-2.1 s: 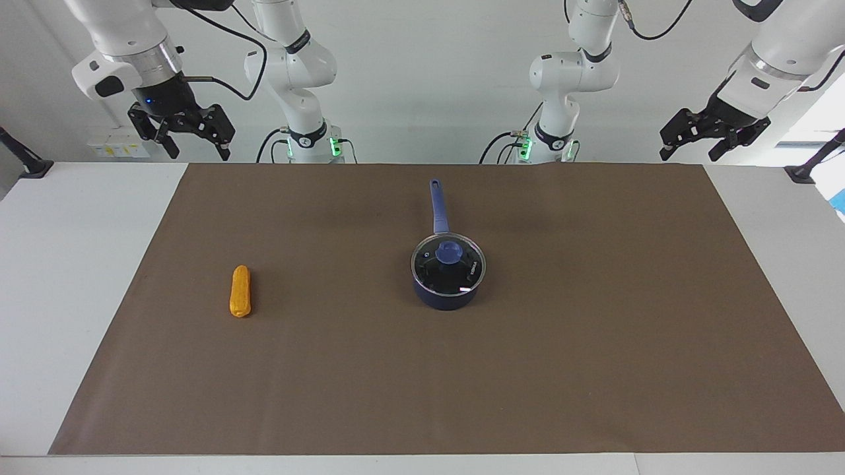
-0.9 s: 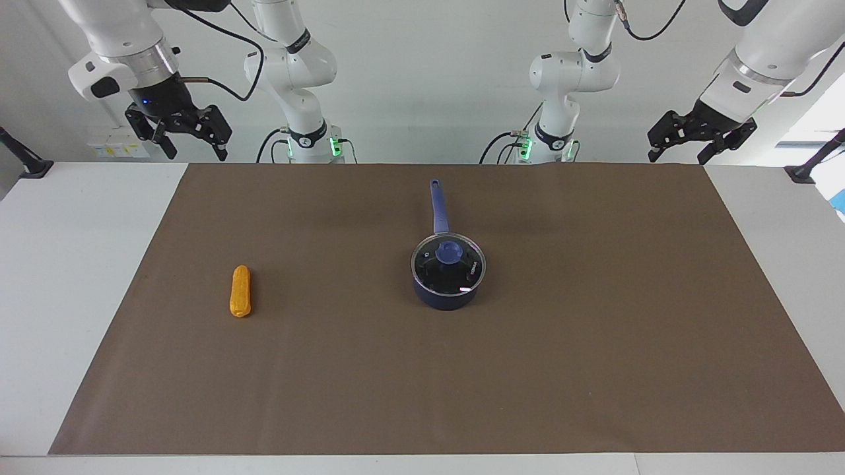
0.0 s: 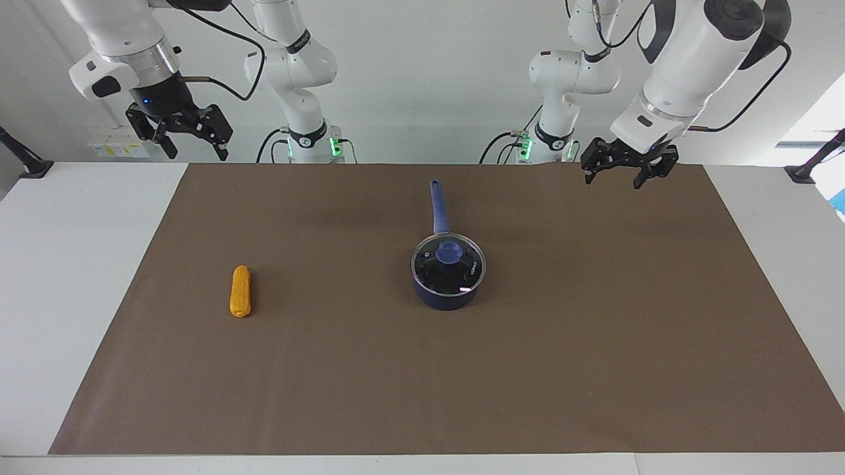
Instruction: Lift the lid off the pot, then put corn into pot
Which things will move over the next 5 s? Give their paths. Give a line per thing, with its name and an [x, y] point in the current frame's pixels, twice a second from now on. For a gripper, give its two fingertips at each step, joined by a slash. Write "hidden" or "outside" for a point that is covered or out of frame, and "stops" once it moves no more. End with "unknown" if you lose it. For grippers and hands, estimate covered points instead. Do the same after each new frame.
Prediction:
orange corn cob: [240, 292] [240, 292] [240, 292] [240, 292] [240, 292] [240, 292] [240, 292] [240, 292] [240, 292] [233, 286] [221, 261]
glass lid with blue knob: [448, 264] [448, 264] [448, 264] [448, 264] [448, 264] [448, 264] [448, 264] [448, 264] [450, 263] [478, 255] [536, 251]
robot's left gripper: [590, 181]/[635, 185] [552, 192]/[595, 196] [503, 216]/[544, 218] [468, 237]/[508, 238] [452, 253]/[490, 253] [439, 248]/[477, 248] [429, 253]/[467, 253] [435, 256]/[461, 255] [435, 256]/[461, 255] [458, 242]/[485, 240] [522, 237]/[552, 237]
robot's right gripper: [175, 155]/[222, 157] [175, 161]/[222, 163] [200, 227]/[243, 229] [217, 289]/[257, 289] [214, 305]/[253, 300] [221, 303]/[258, 298] [221, 303]/[259, 298] [233, 304]/[249, 301] [233, 304]/[249, 301] [229, 304]/[245, 301] [214, 268]/[232, 265]

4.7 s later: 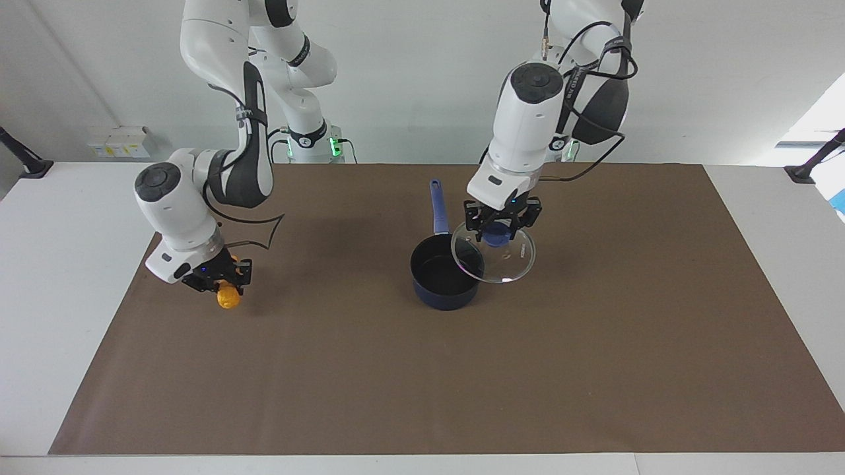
orange corn cob: [230, 282] [225, 254] [276, 249] [332, 245] [409, 244] [446, 252] [449, 264] [448, 271] [452, 274] stops
glass lid with blue knob: [492, 251] [559, 249] [620, 235] [671, 222] [661, 218] [641, 237] [628, 255] stops
robot's left gripper: [479, 239]/[508, 237] [548, 238]/[578, 240] [625, 229]/[657, 233] [668, 205]/[698, 210] [655, 204]/[684, 208] [636, 225]/[662, 230] [621, 245]/[644, 248] [628, 252]/[663, 256] [648, 247]/[687, 249] [644, 229]/[684, 227] [656, 210]/[699, 208]
robot's right gripper: [223, 296]/[240, 293] [211, 262]/[229, 260] [237, 260]/[256, 257] [329, 250]/[347, 249] [401, 251]/[418, 251] [439, 258]/[454, 257] [442, 269]/[458, 268] [441, 276]/[457, 276] [439, 276]/[468, 276] [425, 271]/[463, 271] [354, 242]/[397, 244]

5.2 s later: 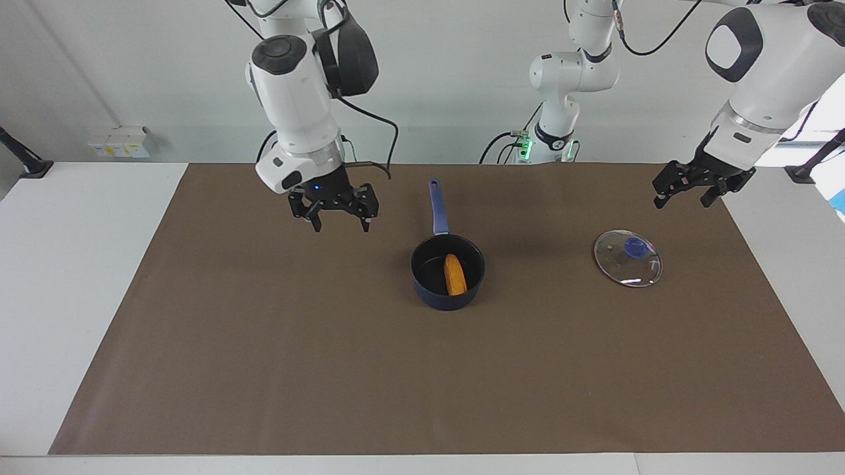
robot's left gripper: [661, 204]/[705, 202] [666, 181]/[711, 179] [666, 178]/[712, 177] [665, 170]/[712, 170] stops
robot's right gripper: [319, 228]/[363, 228] [254, 191]/[299, 188] [201, 189]/[244, 187] [177, 181]/[223, 182] [166, 156]/[217, 156] [174, 153]/[225, 152] [182, 151]/[233, 149] stops

